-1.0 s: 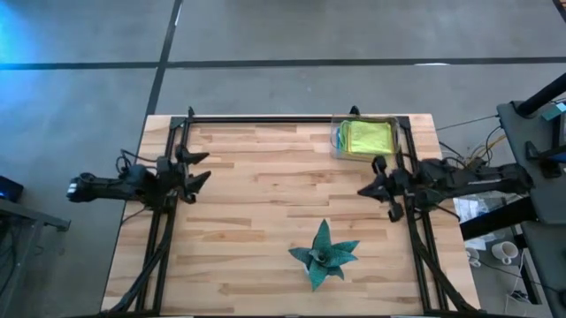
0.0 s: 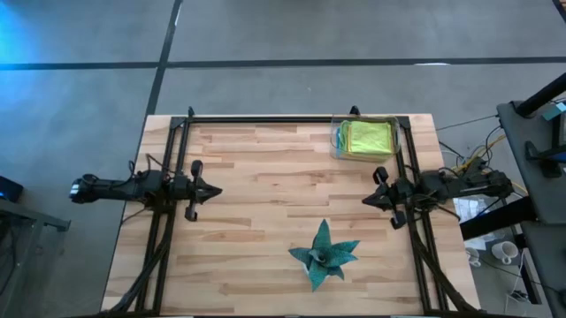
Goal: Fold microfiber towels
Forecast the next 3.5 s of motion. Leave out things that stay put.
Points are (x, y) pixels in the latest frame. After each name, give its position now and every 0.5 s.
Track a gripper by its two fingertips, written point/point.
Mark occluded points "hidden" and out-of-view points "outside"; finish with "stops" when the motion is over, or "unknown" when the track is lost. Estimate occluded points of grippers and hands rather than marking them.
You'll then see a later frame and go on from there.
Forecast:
robot's left gripper: (225, 192)/(225, 192) (225, 196)/(225, 196) (228, 200)/(228, 200) stops
robot's right gripper: (363, 202)/(363, 202) (357, 191)/(357, 191) stops

